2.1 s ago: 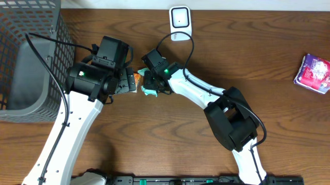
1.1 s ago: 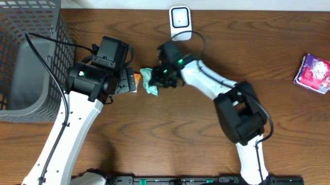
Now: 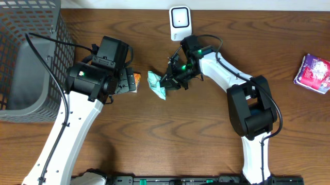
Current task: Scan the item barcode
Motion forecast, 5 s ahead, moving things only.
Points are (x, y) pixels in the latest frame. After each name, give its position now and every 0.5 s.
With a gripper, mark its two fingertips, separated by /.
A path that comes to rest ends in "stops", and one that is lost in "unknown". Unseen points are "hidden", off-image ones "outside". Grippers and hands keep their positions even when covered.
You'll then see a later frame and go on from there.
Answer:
teal packet: (157, 85) (161, 66) (172, 25) (190, 12) (189, 16) (188, 17) hidden hidden (284, 65) (287, 73) (296, 81)
purple and pink package: (313, 73) (313, 73) (313, 73) (313, 73) (313, 73) (313, 73) (313, 73) (313, 73) (313, 73) (313, 73) (320, 77)
robot's right gripper: (158, 87)/(159, 88) (163, 66)/(164, 67) (175, 26)/(177, 27) (191, 15)/(192, 15) (189, 24)/(190, 25) (187, 21)/(188, 22) (211, 30)/(212, 31) (281, 42)/(283, 43) (288, 64)/(290, 65) (291, 73)/(292, 74) (300, 81)/(301, 82)

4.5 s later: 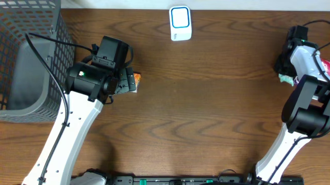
teal packet: (287, 73) (296, 81) (295, 83) (291, 85) (290, 85) (288, 87) (288, 87) (289, 86) (295, 84) (298, 83) (299, 83)
purple and pink package: (313, 73) (320, 77) hidden (321, 77) stops
robot's right gripper: (291, 73)/(292, 74) (300, 81)/(301, 82) (294, 83)/(312, 86) (283, 50)/(310, 52) (285, 56)/(285, 56) (286, 81)/(286, 81) (289, 87)/(289, 87) (283, 83)/(283, 83) (290, 84)/(290, 84) (291, 79)/(291, 79) (291, 80)/(291, 80)

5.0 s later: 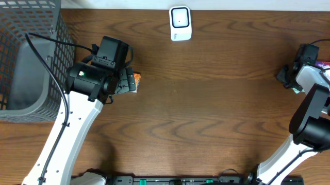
robot's left gripper: (96, 83)/(125, 80) (96, 83)/(125, 80) (96, 83)/(125, 80) (96, 83)/(125, 80) (96, 83)/(125, 80) (96, 83)/(125, 80) (96, 83)/(125, 80) (96, 83)/(125, 80) (96, 83)/(125, 80) (99, 73)/(128, 68) (105, 72)/(134, 68)
robot's right gripper: (291, 80)/(291, 80) (297, 80)/(297, 80) (303, 83)/(304, 84) (288, 48)/(302, 55) (207, 45)/(225, 49) (175, 59)/(195, 60) (188, 69)/(211, 71) (206, 71)/(230, 76) (235, 70)/(257, 81) stops

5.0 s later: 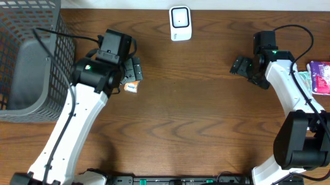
small orange tissue pack: (133, 82) (133, 82) (133, 82) (133, 82) (133, 82) (133, 82) (133, 82) (133, 82) (133, 82) (142, 82) (155, 81)
robot's left gripper: (105, 72)/(134, 68) (102, 70)/(129, 66) (99, 73)/(122, 68) (101, 76)/(122, 71) (107, 76)/(113, 74) (112, 77)/(113, 77) (116, 79)/(117, 79) (117, 80)/(118, 80) (123, 82)/(124, 81) (130, 83)/(131, 82) (148, 84)/(148, 84)

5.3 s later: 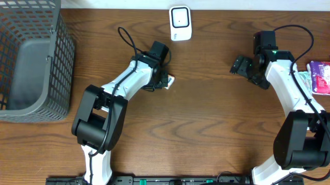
small orange tissue pack: (166, 80) hidden hidden (167, 78) (171, 78) (181, 77) (184, 77) (184, 77) (184, 77) (185, 77) (189, 78)
robot's left gripper: (157, 84)/(158, 84) (177, 90)/(177, 90) (157, 73)/(158, 73) (151, 69)/(152, 69) (158, 75)/(159, 75) (172, 84)/(173, 84) (182, 89)/(182, 89) (156, 67)/(157, 67) (168, 74)/(168, 74) (173, 76)/(174, 76) (183, 81)/(184, 81)

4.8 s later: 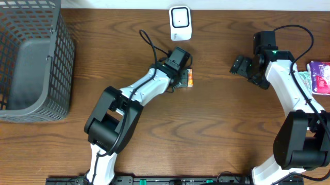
small orange tissue pack: (187, 78) (191, 79) (192, 78) stops
robot's left gripper: (180, 80)/(181, 80) (181, 79)/(182, 79) (181, 76)/(182, 76) (186, 76)/(187, 76) (179, 73)/(180, 73) (135, 67)/(160, 65) (108, 76)/(132, 70) (101, 75)/(126, 69) (88, 78)/(113, 69) stops
robot's right gripper: (235, 70)/(257, 81) (235, 70)/(257, 81) (235, 70)/(257, 81) (235, 70)/(257, 81) (235, 70)/(257, 81) (235, 70)/(257, 81) (235, 70)/(257, 81) (230, 69)/(252, 81) (219, 69)/(238, 81) (209, 70)/(229, 78) (199, 69)/(221, 74)

